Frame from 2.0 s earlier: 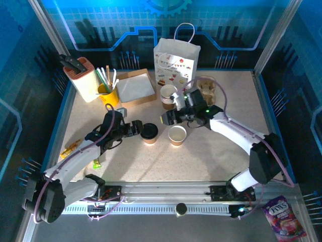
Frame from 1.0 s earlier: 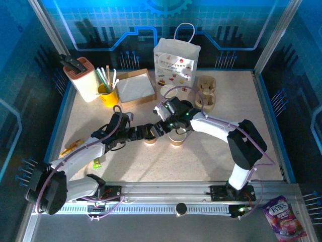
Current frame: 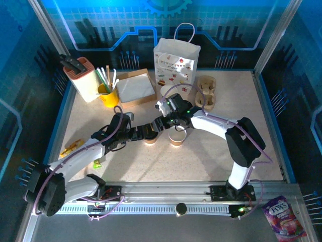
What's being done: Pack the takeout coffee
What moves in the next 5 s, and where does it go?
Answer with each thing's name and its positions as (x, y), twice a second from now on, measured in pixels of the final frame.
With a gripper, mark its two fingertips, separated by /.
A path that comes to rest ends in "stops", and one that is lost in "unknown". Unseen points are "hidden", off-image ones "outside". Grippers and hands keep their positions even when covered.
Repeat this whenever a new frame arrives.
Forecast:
black plastic lid: (184, 108) hidden hidden (184, 108) (184, 108) (184, 108) (184, 108) (184, 108) (185, 105) (178, 100) (172, 95)
robot's left gripper: (132, 133)/(145, 131) (133, 133)/(146, 132) (134, 122)/(148, 121) (148, 116)/(161, 118) (149, 118)/(163, 121) (150, 118)/(163, 121) (150, 118)/(163, 121) (150, 119)/(163, 122) (149, 121)/(162, 124) (148, 111)/(159, 110) (158, 98)/(164, 91)
robot's right gripper: (152, 127)/(159, 123) (153, 127)/(159, 123) (164, 114)/(173, 110) (186, 112)/(196, 110) (187, 109)/(194, 107) (189, 108)/(193, 107) (190, 107)/(192, 106) (191, 107)/(192, 106) (192, 104)/(192, 104) (190, 98)/(191, 98) (176, 96)/(177, 96)

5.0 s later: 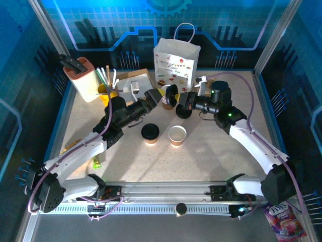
black plastic lid: (172, 95) (170, 92) (169, 90) (168, 89) (165, 91) (163, 102) (173, 119) (176, 130) (177, 133) stops
robot's left gripper: (158, 98)/(164, 92) (165, 94)/(167, 86) (167, 92)/(167, 84) (166, 91)/(166, 83) (165, 91)/(165, 84) (157, 103)/(162, 98) (167, 118)/(178, 122) (170, 125)/(182, 132) (171, 127)/(183, 134) (172, 127)/(183, 136) (172, 126)/(185, 135)
robot's right gripper: (177, 96)/(177, 96) (173, 93)/(174, 93) (171, 91)/(171, 91) (169, 90)/(169, 91) (169, 92)/(170, 93) (184, 91)/(188, 92) (195, 97)/(202, 98) (197, 98)/(205, 99) (197, 100)/(204, 100) (196, 102)/(203, 103) (193, 104)/(201, 105)

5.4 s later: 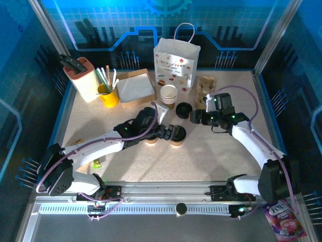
robot's left gripper: (161, 119)/(176, 127) (158, 119)/(173, 127) (160, 118)/(174, 126) (160, 120)/(173, 129) (160, 121)/(173, 131) (160, 121)/(173, 131) (161, 120)/(173, 132) (165, 123)/(176, 136) (166, 123)/(176, 136) (160, 114)/(173, 126) (136, 115)/(153, 119)
robot's right gripper: (190, 116)/(199, 117) (183, 130)/(192, 130) (182, 134)/(191, 133) (182, 134)/(191, 134) (182, 134)/(191, 134) (181, 133)/(190, 133) (181, 124)/(190, 125) (180, 126)/(188, 127) (179, 126)/(187, 127) (180, 121)/(190, 120) (174, 130)/(187, 122)

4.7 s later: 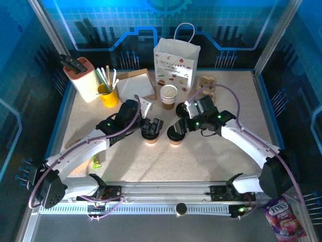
brown paper cup: (176, 136) (176, 136) (176, 136) (176, 136) (176, 136) (178, 134) (183, 131) (189, 128) (195, 124) stops
black plastic lid: (176, 133) (176, 133) (176, 133) (176, 133) (176, 133) (178, 132) (183, 128) (190, 124) (196, 120) stops
robot's left gripper: (146, 113)/(161, 121) (130, 116)/(148, 119) (126, 120)/(144, 125) (130, 122)/(147, 127) (130, 122)/(147, 128) (131, 122)/(148, 128) (131, 123)/(148, 128) (132, 123)/(149, 129) (141, 127)/(157, 135) stops
robot's right gripper: (177, 126)/(189, 122) (175, 130)/(187, 123) (171, 134)/(184, 126) (169, 136)/(182, 127) (171, 136)/(183, 127) (172, 135)/(183, 127) (183, 127)/(196, 121) (190, 123)/(204, 118) (190, 122)/(204, 117) (189, 120)/(204, 115) (189, 120)/(204, 115)

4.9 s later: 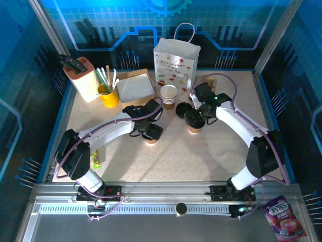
brown paper cup with black lid: (150, 134) (149, 132) (142, 124) (140, 117) stops
robot's left gripper: (143, 127)/(156, 134) (143, 127)/(156, 133) (132, 117)/(146, 120) (132, 112)/(146, 115) (133, 107)/(149, 110) (132, 89)/(150, 92) (137, 93)/(154, 95) (137, 94)/(154, 96) (137, 94)/(155, 96) stops
robot's right gripper: (189, 120)/(204, 115) (189, 120)/(204, 115) (189, 116)/(204, 111) (189, 114)/(204, 109) (187, 111)/(203, 106) (186, 70)/(199, 66) (180, 61)/(189, 56) (180, 60)/(186, 54) (180, 62)/(185, 58) (178, 64)/(180, 61) (177, 65)/(178, 65)

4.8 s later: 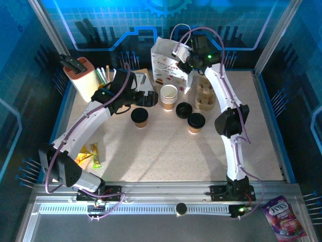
white printed paper bag: (173, 65) (173, 66) (176, 43) (175, 48) (172, 90) (174, 123) (166, 132) (165, 133) (165, 132) (165, 132) (167, 130)
robot's left gripper: (138, 96)/(155, 98) (138, 96)/(155, 98) (137, 96)/(155, 98) (117, 92)/(135, 92) (99, 96)/(120, 94) (95, 96)/(116, 94) (100, 100)/(121, 99) (108, 102)/(127, 101) (126, 106)/(142, 110) (140, 108)/(146, 111) (148, 106)/(148, 107)
robot's right gripper: (178, 65)/(179, 63) (178, 63)/(178, 63) (185, 43)/(185, 43) (183, 52)/(183, 52) (190, 102)/(190, 101) (182, 129)/(182, 129) (173, 135)/(173, 134) (168, 135)/(169, 134) (161, 141)/(166, 132) (180, 111)/(189, 104) (189, 103)/(198, 98)

